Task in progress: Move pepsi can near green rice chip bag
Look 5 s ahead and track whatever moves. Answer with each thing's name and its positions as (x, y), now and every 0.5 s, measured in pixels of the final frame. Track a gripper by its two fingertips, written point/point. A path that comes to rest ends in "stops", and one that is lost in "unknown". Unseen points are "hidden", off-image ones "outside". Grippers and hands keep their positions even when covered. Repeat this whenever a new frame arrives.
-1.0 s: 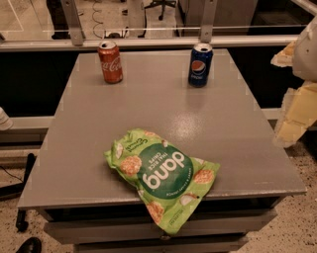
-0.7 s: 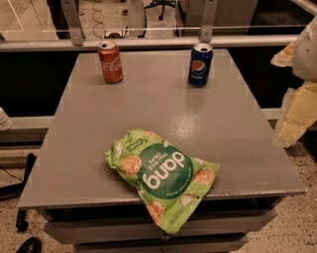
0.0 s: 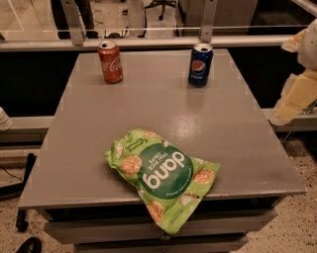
blue Pepsi can: (200, 65) (200, 65) (200, 65) (200, 65) (200, 65) (200, 65) (200, 65) (200, 67) (198, 72) (203, 84) (213, 98)
robot gripper: (274, 121)/(283, 46) (258, 102)/(280, 40) (242, 93)/(268, 42) (226, 89)/(251, 49) (209, 85)/(234, 55) (199, 86)/(221, 56) (192, 81)/(209, 52) (192, 75)/(203, 59) (192, 77)/(202, 64) (198, 88)/(208, 75) (209, 104)/(218, 88)

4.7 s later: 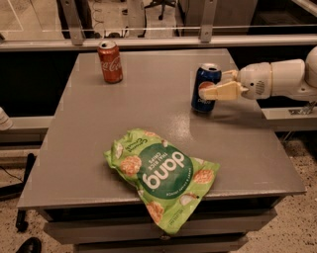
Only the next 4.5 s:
blue Pepsi can: (206, 88) (216, 102) (222, 115) (223, 125) (220, 132) stops
robot gripper: (202, 93)/(211, 80) (212, 109)/(221, 93) (219, 122)/(228, 104) (220, 134)/(230, 114) (216, 143)/(227, 121) (222, 152)/(230, 118) (227, 161)/(232, 114) (237, 161)/(241, 105) (256, 144)/(263, 87) (269, 133)/(277, 75)

